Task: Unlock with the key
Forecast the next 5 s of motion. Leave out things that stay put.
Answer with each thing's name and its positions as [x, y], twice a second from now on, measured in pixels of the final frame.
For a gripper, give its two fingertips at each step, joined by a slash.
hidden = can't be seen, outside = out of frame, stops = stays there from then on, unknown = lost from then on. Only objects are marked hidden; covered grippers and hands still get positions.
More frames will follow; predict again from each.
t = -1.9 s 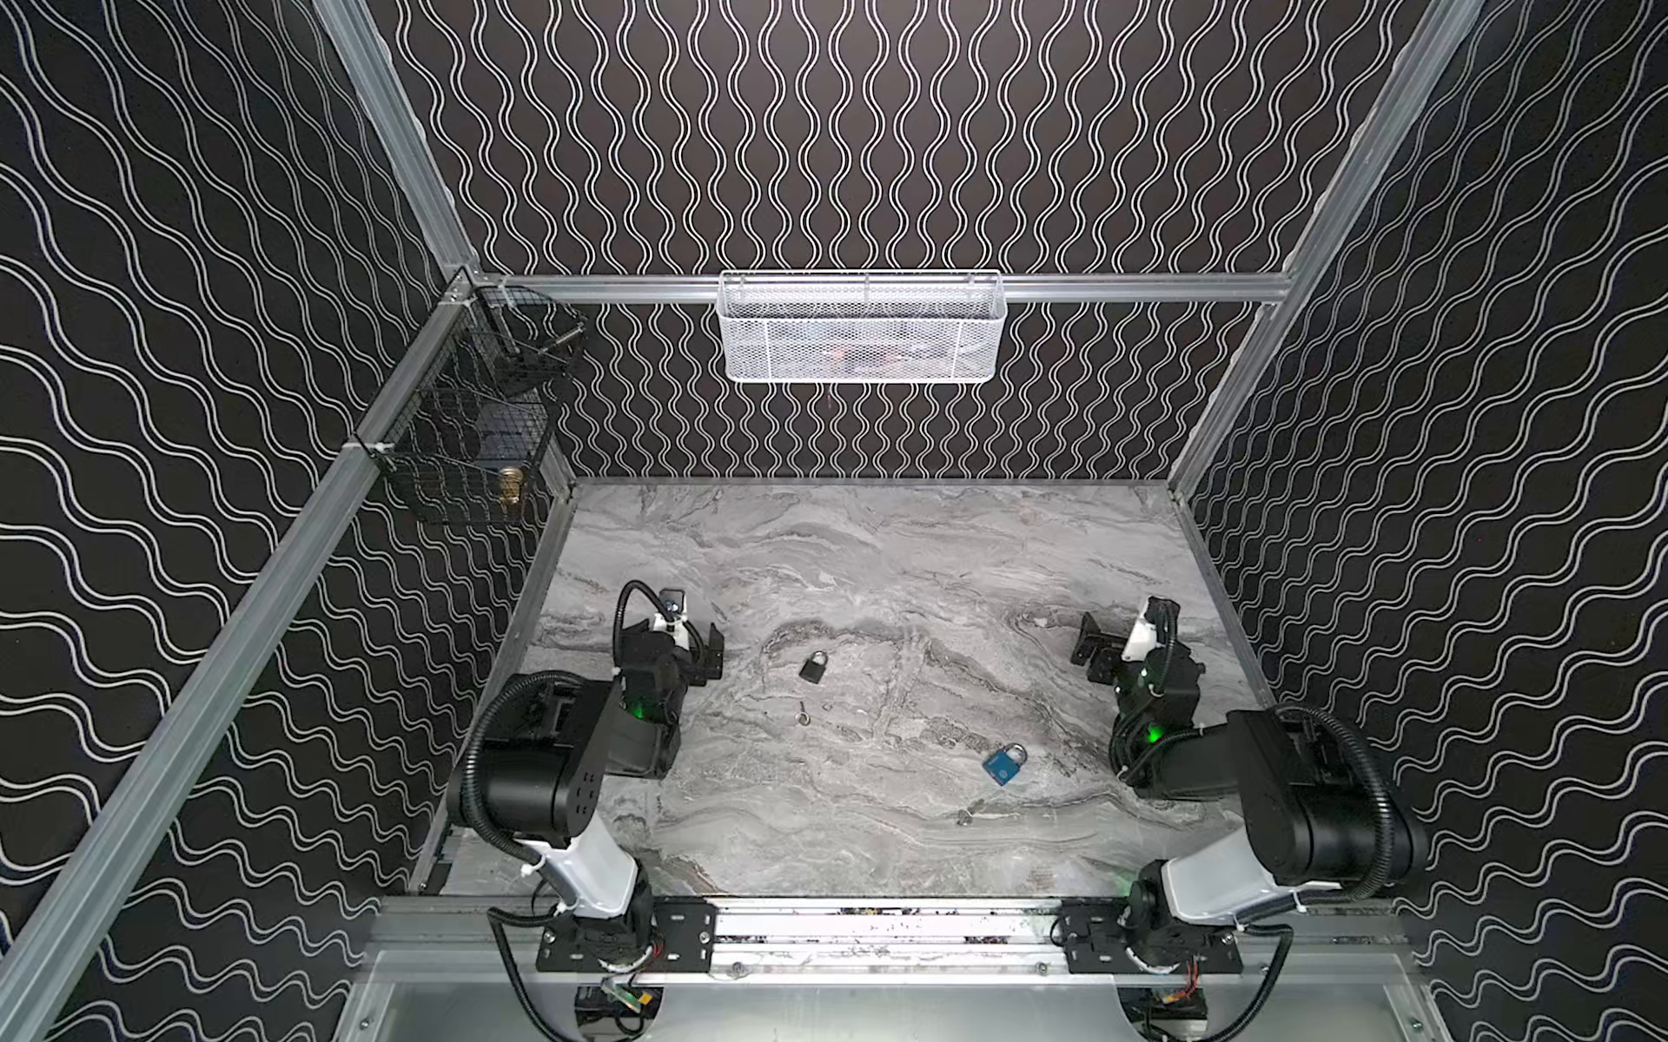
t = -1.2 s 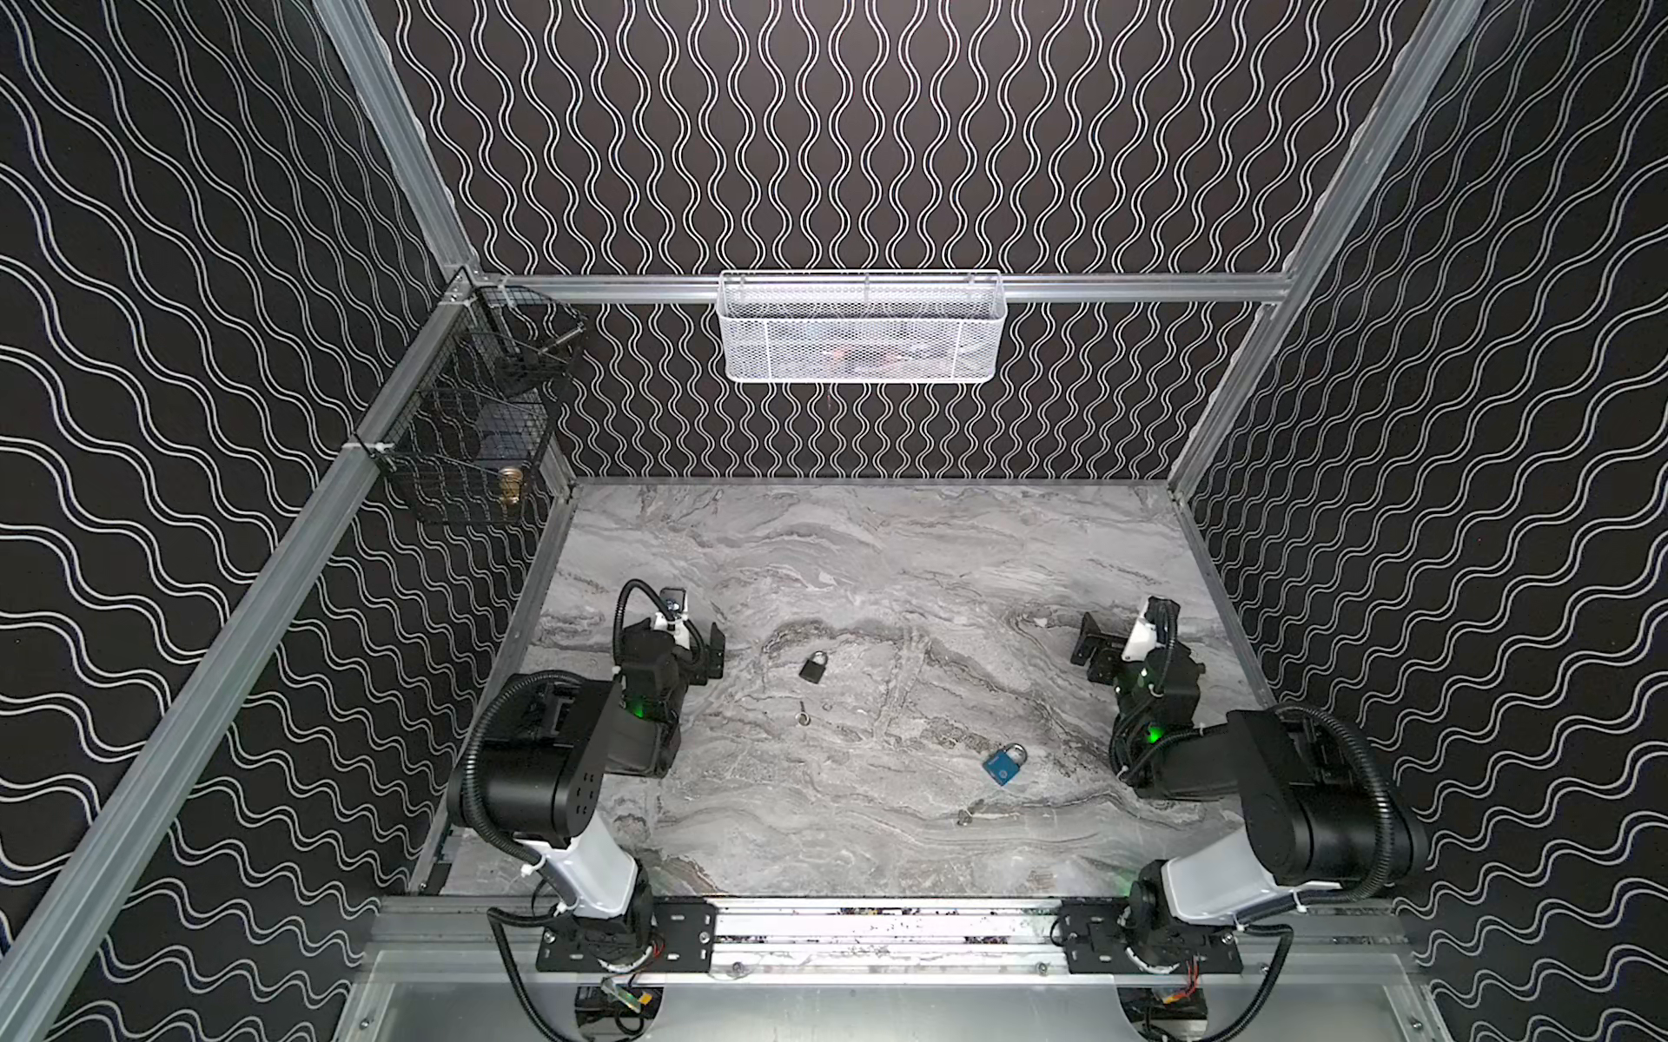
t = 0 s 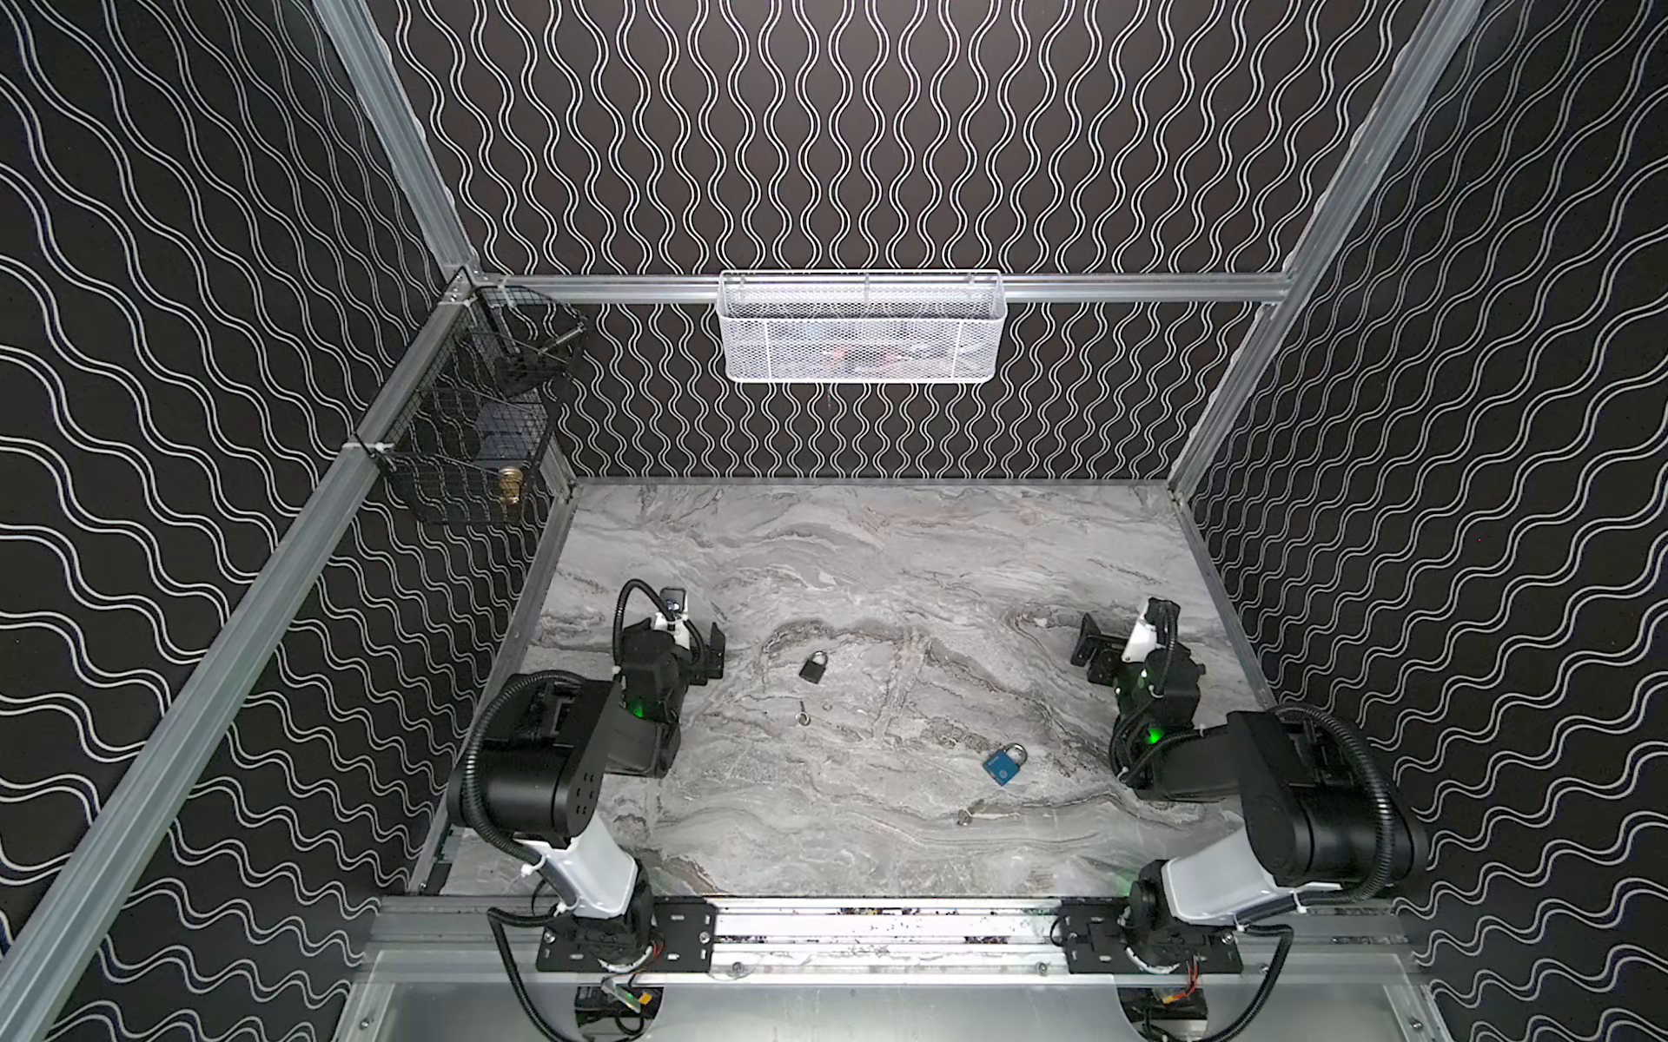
robot's left gripper: [652, 622]/[713, 626] [640, 606]/[704, 609] [621, 605]/[683, 584] [651, 635]/[703, 609] [716, 668]/[765, 652] [768, 721]/[819, 716] [814, 754]/[871, 761] stops
robot's right gripper: [1088, 618]/[1152, 629] [1106, 589]/[1172, 604] [1116, 586]/[1166, 621] [1065, 621]/[1111, 652] [985, 669]/[1039, 687] [946, 755]/[1006, 760] [946, 797]/[995, 799] [948, 815]/[993, 819] [920, 809]/[965, 811] [930, 818]/[968, 817] [937, 817]/[961, 819]

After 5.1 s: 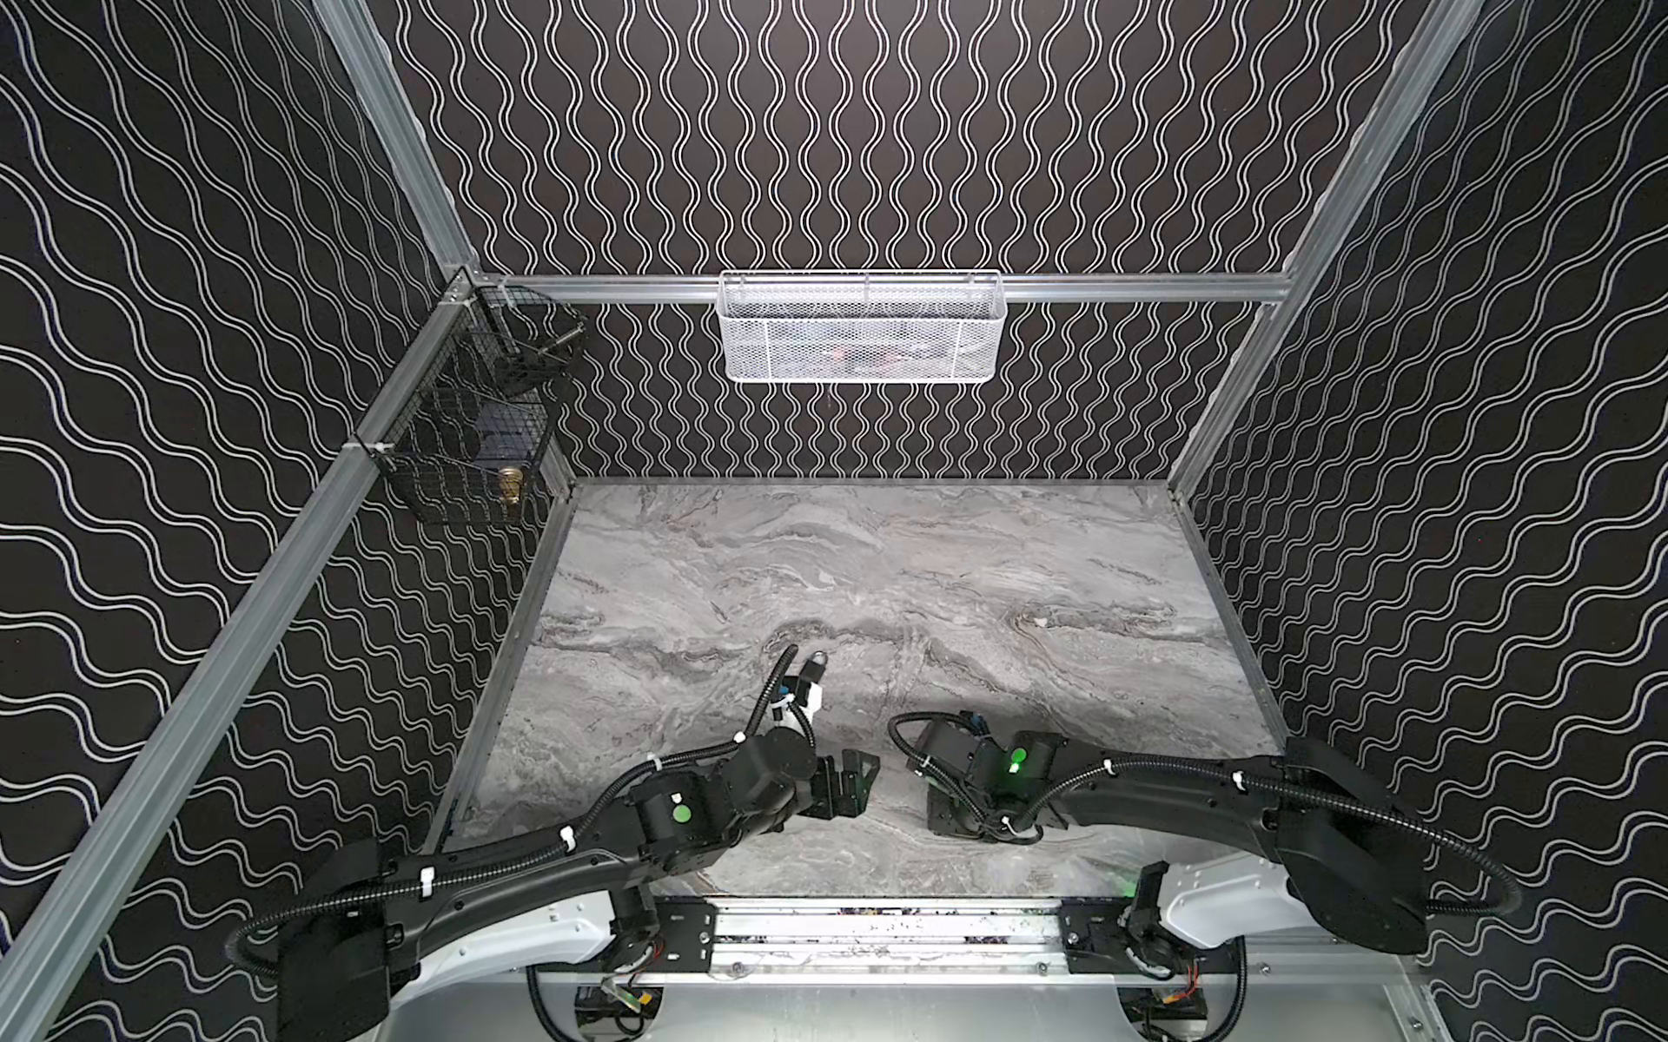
small silver key: hidden hidden hidden hidden hidden hidden hidden hidden [847, 719] [850, 695] [863, 672]
robot's left gripper: [819, 758]/[878, 762] [818, 758]/[878, 762] [816, 762]/[877, 765] [819, 761]/[878, 763] [816, 729]/[875, 723] [813, 718]/[862, 710] [850, 710]/[875, 702] [858, 701]/[863, 699] [856, 696]/[857, 696] [853, 660]/[854, 660] [862, 641]/[863, 642]
robot's right gripper: [937, 817]/[958, 819] [941, 820]/[958, 822] [943, 817]/[949, 818] [946, 815]/[946, 815] [925, 765]/[925, 765] [888, 745]/[888, 745] [869, 745]/[869, 744] [864, 740]/[864, 740] [859, 740]/[864, 734] [881, 715]/[907, 691] [888, 694]/[899, 680]

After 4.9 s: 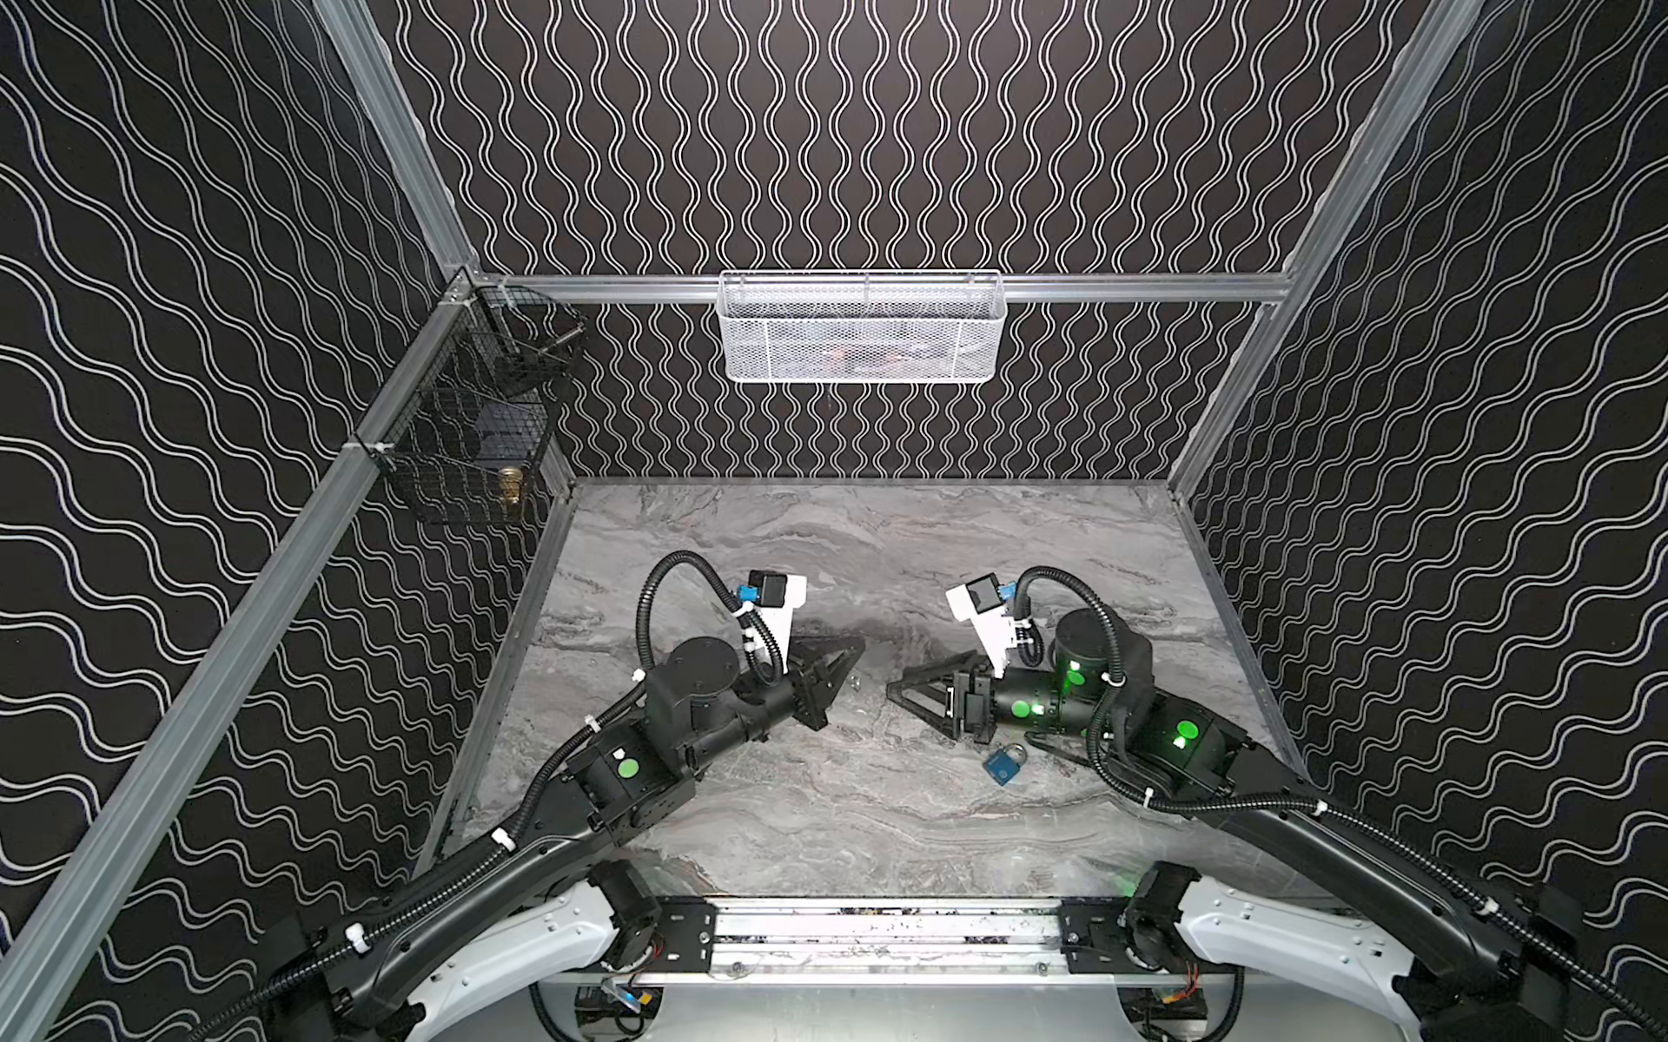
small silver key: [860, 672] [873, 672] [880, 668] [886, 663] [897, 656] [925, 633] [989, 635] [1032, 636] [1044, 632] stops
robot's left gripper: [861, 641]/[861, 641] [878, 642]/[878, 642] [889, 637]/[889, 637] [889, 632]/[890, 633] [892, 631]/[893, 631] [871, 612]/[903, 623] [899, 681]/[947, 696] [957, 741]/[1007, 774] [994, 761]/[1040, 799] [980, 761]/[1024, 790] [990, 757]/[1024, 778]
robot's right gripper: [890, 690]/[904, 676] [883, 697]/[890, 683] [874, 686]/[877, 677] [876, 677]/[877, 673] [880, 673]/[880, 673] [923, 647]/[923, 646] [990, 642]/[991, 642] [1034, 645]/[1035, 645] [1048, 638]/[1048, 639] stops

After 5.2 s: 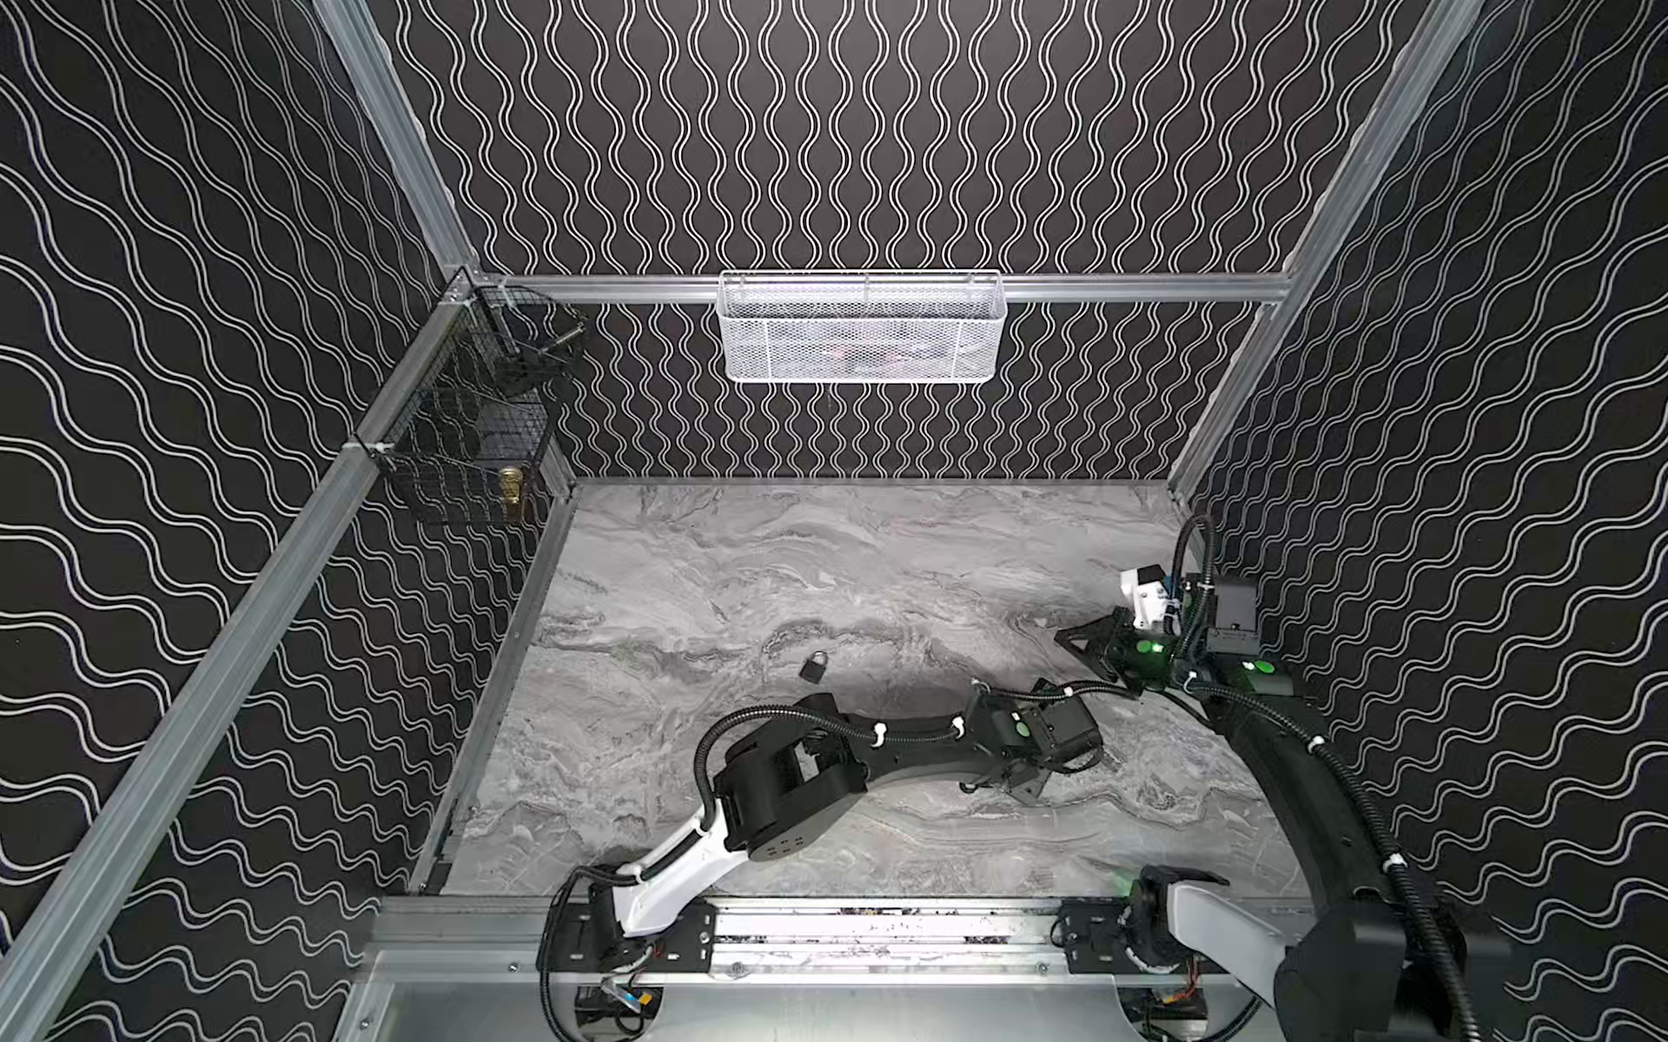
small silver key: [1053, 628] [1045, 630] [1028, 649] [1002, 686] [993, 701] [990, 706] [987, 713] [980, 721] [947, 748] [892, 752] [870, 742]
robot's left gripper: [991, 756]/[1021, 773] [977, 760]/[1001, 773] [882, 779]/[907, 785] [852, 787]/[880, 790] [853, 797]/[890, 798] [855, 798]/[889, 799] [859, 797]/[886, 797] [858, 773]/[884, 771] [842, 715]/[868, 708] [846, 701]/[870, 691] [848, 699]/[872, 688]
robot's right gripper: [1056, 636]/[1056, 636] [1053, 637]/[1053, 637] [1033, 655]/[1033, 656] [1005, 694]/[1006, 695] [998, 706]/[999, 706] [996, 713]/[996, 714] [994, 717]/[995, 718] [988, 722]/[989, 722] [955, 754]/[956, 754] [897, 755]/[898, 755] [873, 743]/[873, 743]

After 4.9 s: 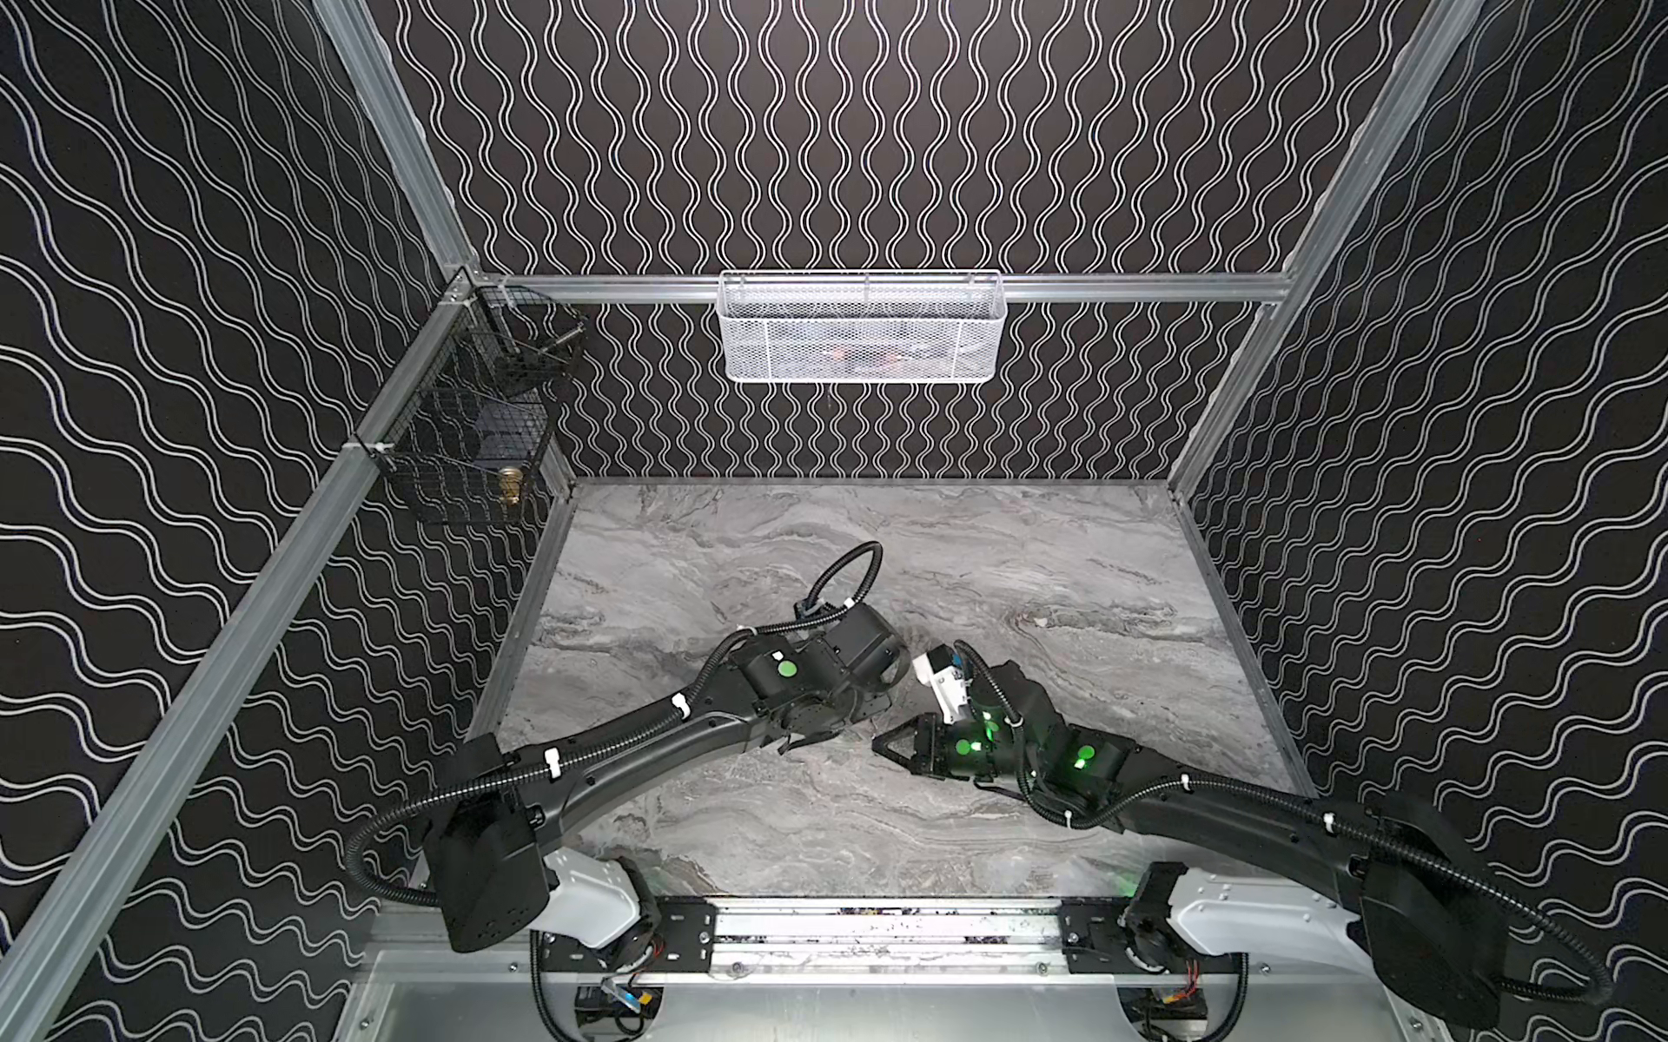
small silver key: [871, 742] [868, 738] [865, 735] hidden hidden hidden hidden [872, 707] [868, 696] hidden hidden
robot's right gripper: [875, 745]/[875, 745] [872, 740]/[873, 740] [871, 737]/[872, 737] [870, 728]/[871, 728] [872, 718]/[873, 718] [872, 718]/[873, 719] [869, 720]/[879, 718] [880, 706]/[887, 707] [875, 697]/[880, 699] stops

